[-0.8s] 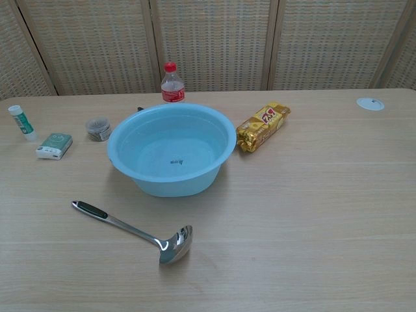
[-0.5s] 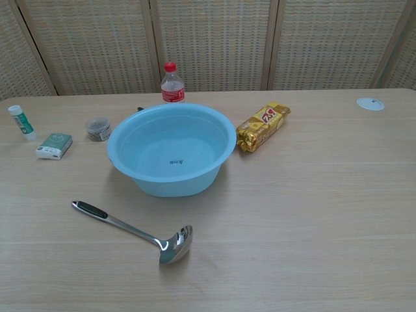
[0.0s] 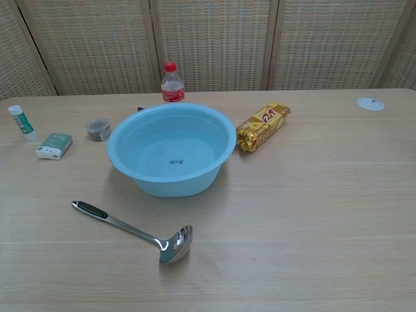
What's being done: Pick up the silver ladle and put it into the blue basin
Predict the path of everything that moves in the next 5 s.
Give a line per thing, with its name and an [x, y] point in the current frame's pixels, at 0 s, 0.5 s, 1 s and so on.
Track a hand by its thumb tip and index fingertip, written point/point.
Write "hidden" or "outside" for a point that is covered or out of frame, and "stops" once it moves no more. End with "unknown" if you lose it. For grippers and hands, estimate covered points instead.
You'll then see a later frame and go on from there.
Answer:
silver ladle with black handle: [140, 234] [140, 234] [140, 234] [140, 234] [140, 234] [140, 234] [139, 235] [141, 228] [149, 191] [156, 133] [157, 118]
five-fingered robot hand: outside [9, 226]/[62, 154] [57, 216]/[86, 186] [76, 219]/[96, 198] [89, 218]/[103, 206] [96, 220]/[107, 211] [100, 218]/[107, 211] [97, 203]/[103, 196] [96, 165]/[105, 156] [107, 111]/[114, 105] [115, 95]/[120, 91]

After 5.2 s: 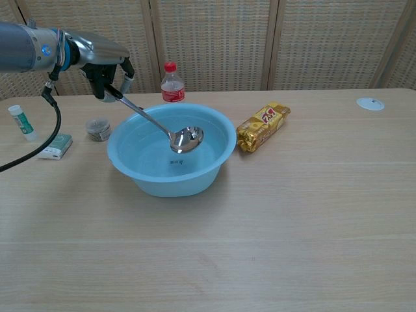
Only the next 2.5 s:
silver ladle with black handle: [157, 123] [162, 133] [168, 142] [172, 139] [172, 129] [167, 123]
five-fingered robot hand: [116, 98]/[122, 94] [126, 103]/[131, 100] [136, 110]/[141, 106] [137, 108]/[142, 105] [132, 99]/[136, 95] [125, 94]/[130, 90]

